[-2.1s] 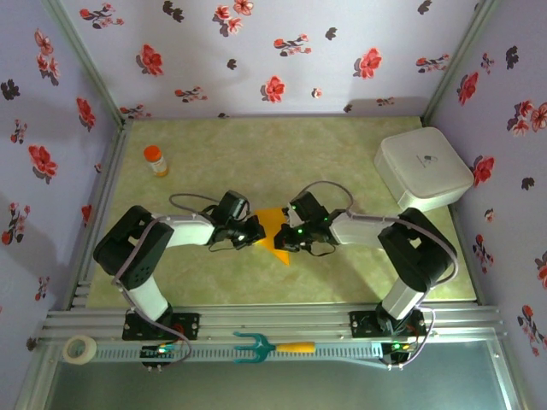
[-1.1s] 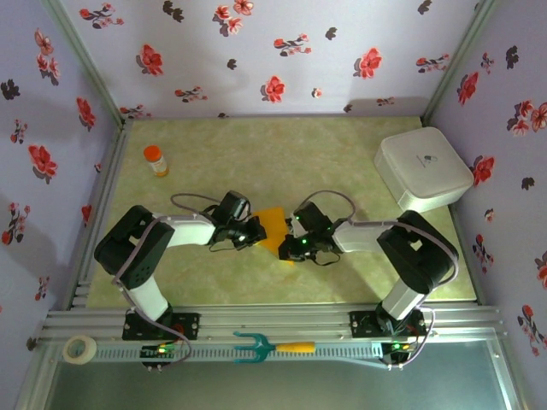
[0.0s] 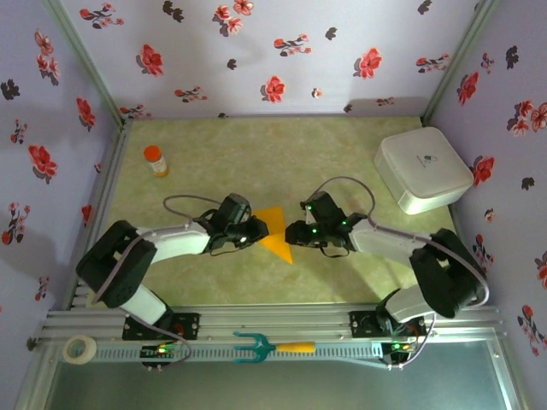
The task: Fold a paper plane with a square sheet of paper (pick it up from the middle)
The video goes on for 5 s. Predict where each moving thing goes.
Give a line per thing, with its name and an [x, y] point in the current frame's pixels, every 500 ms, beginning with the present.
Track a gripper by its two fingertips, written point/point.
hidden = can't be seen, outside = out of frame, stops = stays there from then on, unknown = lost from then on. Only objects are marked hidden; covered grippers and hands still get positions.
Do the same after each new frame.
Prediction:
robot's left gripper: [264, 235]/[268, 233] [246, 231]/[254, 225] [247, 235]/[257, 227] [252, 231]/[261, 223] [262, 224]/[266, 221] [267, 220]/[267, 220] [268, 223]/[272, 220] [270, 221]/[274, 218] stops
robot's right gripper: [288, 237]/[298, 239] [287, 239]/[293, 240] [289, 237]/[290, 237] [290, 236]/[292, 236] [291, 236]/[293, 237] [297, 227]/[306, 228] [297, 240]/[308, 236] [291, 240]/[303, 232] [290, 245]/[301, 235] [287, 254]/[296, 243] [288, 249]/[295, 242]

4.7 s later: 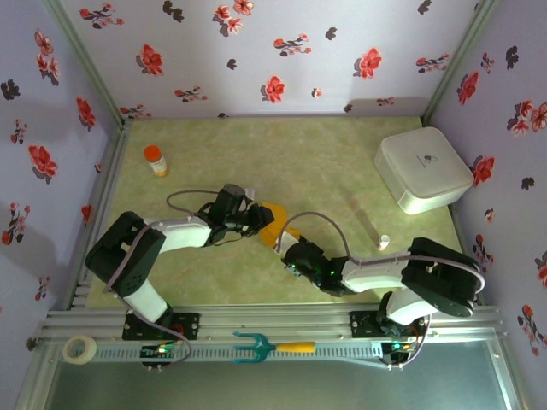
orange folded paper: [279, 229] [278, 228] [277, 227] [275, 227] [272, 227] [270, 227] stops
robot's left gripper: [272, 221]/[275, 219] [272, 221]/[275, 219] [271, 222]/[276, 218] [266, 222]/[274, 216] [255, 214]/[265, 207] [254, 216]/[264, 208] [253, 217]/[264, 210] [253, 219]/[263, 212] [258, 221]/[264, 217] [274, 219]/[274, 218] [275, 222]/[276, 221]
robot's right gripper: [288, 251]/[296, 241] [288, 248]/[294, 242] [289, 247]/[293, 243] [288, 246]/[290, 245] [287, 245]/[288, 245] [283, 242]/[284, 242] [282, 243]/[282, 243] [281, 241]/[281, 241] stops

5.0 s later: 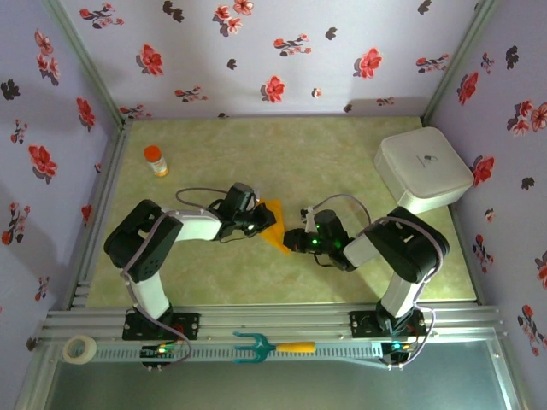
robot's right gripper: [282, 238]/[283, 238] [282, 238]/[282, 238] [282, 238]/[282, 239] [282, 239]/[282, 239] [282, 239]/[283, 239] [283, 239]/[285, 240] [285, 243]/[287, 243] [285, 244]/[288, 244] [288, 247]/[289, 247] stops

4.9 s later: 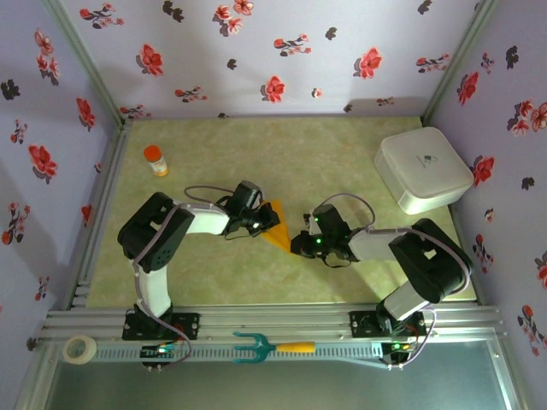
robot's right gripper: [291, 249]/[292, 249] [292, 251]/[294, 251] [293, 252]/[294, 252] [294, 252]/[295, 252] [295, 252]/[297, 253] [297, 253]/[299, 254] [297, 253]/[299, 254] [296, 249]/[303, 251] [287, 237]/[287, 237] [279, 236]/[280, 237] [285, 245]/[285, 245]

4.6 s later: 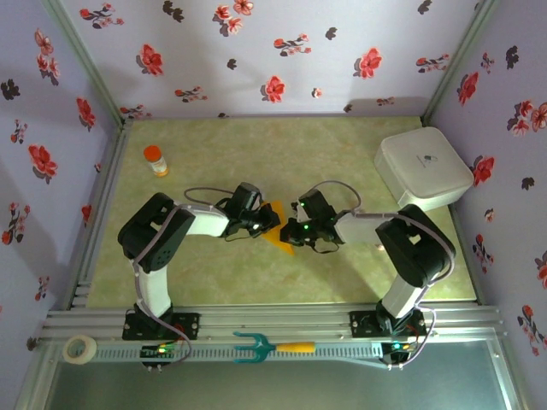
robot's left gripper: [280, 224]/[280, 223] [281, 225]/[281, 225] [281, 225]/[281, 225] [281, 225]/[281, 225] [281, 225]/[281, 225] [281, 225]/[281, 225] [281, 225]/[281, 225] [281, 225]/[281, 225] [280, 225]/[280, 225] [275, 225]/[276, 225] [260, 214]/[260, 214]
robot's right gripper: [280, 239]/[281, 239] [286, 246]/[286, 246] [295, 253]/[296, 253] [286, 240]/[286, 240] [290, 253]/[291, 254] [297, 251]/[297, 252] [284, 238]/[285, 239] stops

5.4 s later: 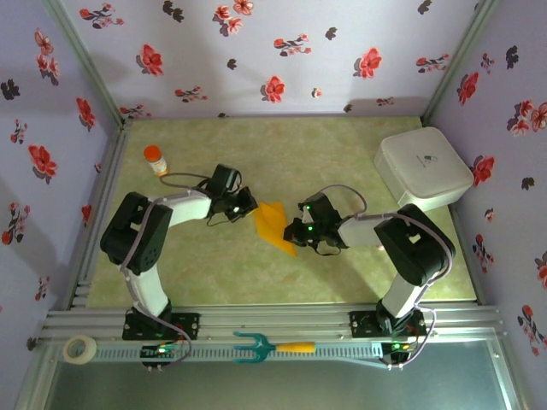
robot's left gripper: [256, 208]/[257, 208] [273, 216]/[273, 216] [258, 204]/[258, 203] [261, 194]/[261, 193] [280, 221]/[280, 221] [280, 221]/[281, 221] [280, 221]/[281, 221] [279, 221]/[280, 221] [276, 222]/[276, 222] stops
robot's right gripper: [285, 238]/[285, 238] [285, 238]/[285, 238] [285, 238]/[285, 239] [285, 238]/[285, 239] [285, 238]/[285, 238] [284, 237]/[284, 237] [289, 249]/[289, 249] [301, 256]/[303, 257] [293, 249]/[300, 254] stops

